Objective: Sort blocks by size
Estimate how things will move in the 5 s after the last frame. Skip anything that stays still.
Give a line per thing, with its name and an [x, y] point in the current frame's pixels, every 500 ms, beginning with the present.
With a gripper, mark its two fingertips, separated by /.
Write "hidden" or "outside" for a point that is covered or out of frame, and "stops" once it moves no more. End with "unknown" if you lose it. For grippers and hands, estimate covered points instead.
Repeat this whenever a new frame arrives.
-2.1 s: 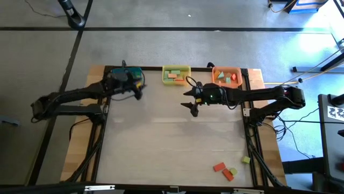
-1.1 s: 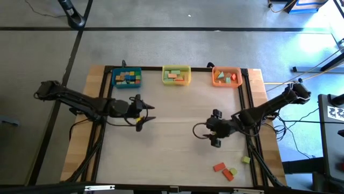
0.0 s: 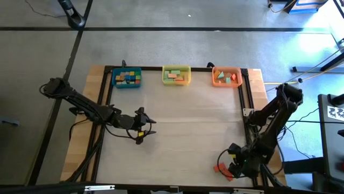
green cube: hidden hidden hidden hidden hidden [183, 122] [175, 122] [165, 123] [161, 125] [160, 125] [153, 111]
robot's left gripper: [156, 123]/[156, 132] [156, 123]/[156, 132] [156, 123]/[156, 132] [157, 122]/[157, 131] [156, 117]/[156, 126] [157, 114]/[157, 123] [158, 114]/[157, 124] [163, 119]/[162, 128] [163, 121]/[163, 129] stops
robot's right gripper: [230, 170]/[235, 163] [232, 175]/[238, 168] [233, 170]/[236, 166] [230, 163]/[233, 159] [204, 139]/[206, 135] [187, 127]/[189, 122] [175, 124]/[176, 119] [164, 128]/[164, 123] [160, 127]/[160, 122] [159, 127]/[160, 122] [164, 128]/[164, 118]

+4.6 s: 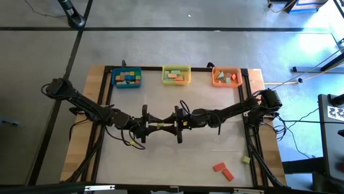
green cube: [160, 125] [152, 109] [143, 92] [134, 79] hidden hidden [132, 79] stops
robot's left gripper: [163, 123]/[163, 128] [162, 121]/[161, 126] [152, 101]/[154, 106] [132, 77]/[136, 79] [127, 77]/[131, 78] [128, 75]/[135, 78] [142, 85]/[147, 91] [152, 106]/[154, 114] [154, 110]/[156, 119] stops
robot's right gripper: [159, 126]/[160, 121] [165, 127]/[166, 117] [179, 118]/[181, 107] [181, 117]/[184, 107] [182, 117]/[185, 107] [182, 118]/[185, 107] [183, 121]/[185, 111] [194, 141]/[194, 129] [220, 164]/[222, 154] [242, 164]/[246, 153] [245, 164]/[248, 154]

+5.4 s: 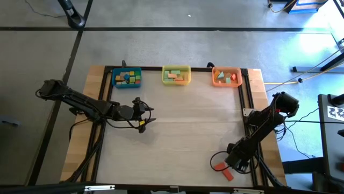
green cube: hidden hidden hidden [188, 137] [181, 133] [177, 131] [174, 128] [172, 125] [171, 121] [167, 121] [164, 122]
robot's left gripper: [154, 110]/[156, 119] [154, 110]/[156, 119] [154, 110]/[156, 119] [155, 112]/[156, 122] [157, 113]/[157, 123] [159, 117]/[159, 127] [166, 123]/[164, 132] [164, 125]/[163, 134] [164, 122]/[163, 131] [167, 120]/[165, 128] [166, 122]/[165, 126]
robot's right gripper: [245, 163]/[247, 155] [243, 165]/[245, 161] [213, 156]/[213, 151] [185, 140]/[185, 135] [181, 138]/[180, 133] [174, 134]/[173, 130] [171, 134]/[170, 129] [170, 133]/[169, 129] [170, 126]/[168, 121] [161, 127]/[160, 123] [159, 125]/[158, 120]

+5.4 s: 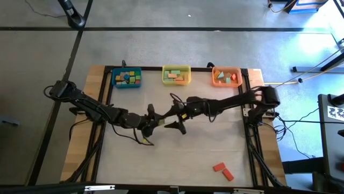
green cube: [161, 122] [153, 95] hidden hidden hidden hidden hidden hidden hidden hidden [123, 82]
robot's left gripper: [166, 119]/[165, 122] [156, 93]/[157, 97] [137, 72]/[140, 75] [131, 70]/[136, 75] [141, 78]/[146, 84] [147, 86]/[150, 93] [147, 86]/[150, 92] [147, 85]/[151, 92] [149, 84]/[152, 90] [150, 88]/[154, 95] [151, 97]/[154, 104]
robot's right gripper: [164, 126]/[162, 117] [174, 116]/[175, 106] [173, 113]/[176, 103] [174, 113]/[176, 104] [192, 131]/[194, 121] [207, 158]/[209, 147] [214, 170]/[215, 159] [217, 171]/[216, 160] [215, 166]/[216, 161] [208, 159]/[209, 155] [194, 137]/[195, 133]

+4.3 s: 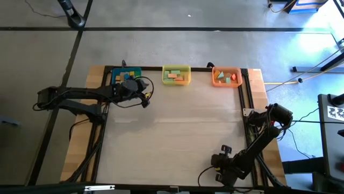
robot's left gripper: [149, 85]/[153, 92] [152, 93]/[155, 100] [150, 100]/[153, 106] stops
robot's right gripper: [214, 165]/[215, 160] [199, 148]/[200, 144] [191, 119]/[192, 115] [184, 87]/[186, 84] [181, 71]/[183, 68] [179, 74]/[183, 70] [189, 100]/[191, 93] [202, 135]/[204, 126] [220, 165]/[226, 158] [224, 177]/[230, 171] [226, 176]/[230, 170]

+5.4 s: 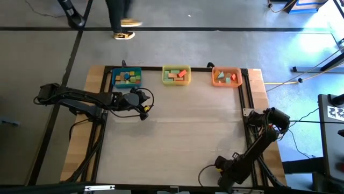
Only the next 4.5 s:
red rectangular block: hidden hidden hidden hidden [179, 66] [180, 71] [181, 77] stops
robot's left gripper: [150, 98]/[153, 105] [150, 98]/[153, 105] [150, 98]/[153, 105] [150, 98]/[153, 105] [150, 97]/[153, 104] [150, 96]/[153, 103] [147, 85]/[150, 90] [141, 92]/[141, 93] [140, 95]/[140, 96] [140, 95]/[141, 95]
robot's right gripper: [227, 174]/[229, 170] [207, 148]/[208, 144] [194, 112]/[195, 108] [182, 79]/[184, 76] [178, 67]/[180, 64] [177, 71]/[179, 67] [181, 70]/[184, 62] [193, 80]/[193, 79] [210, 87]/[210, 87] [214, 97]/[214, 96]

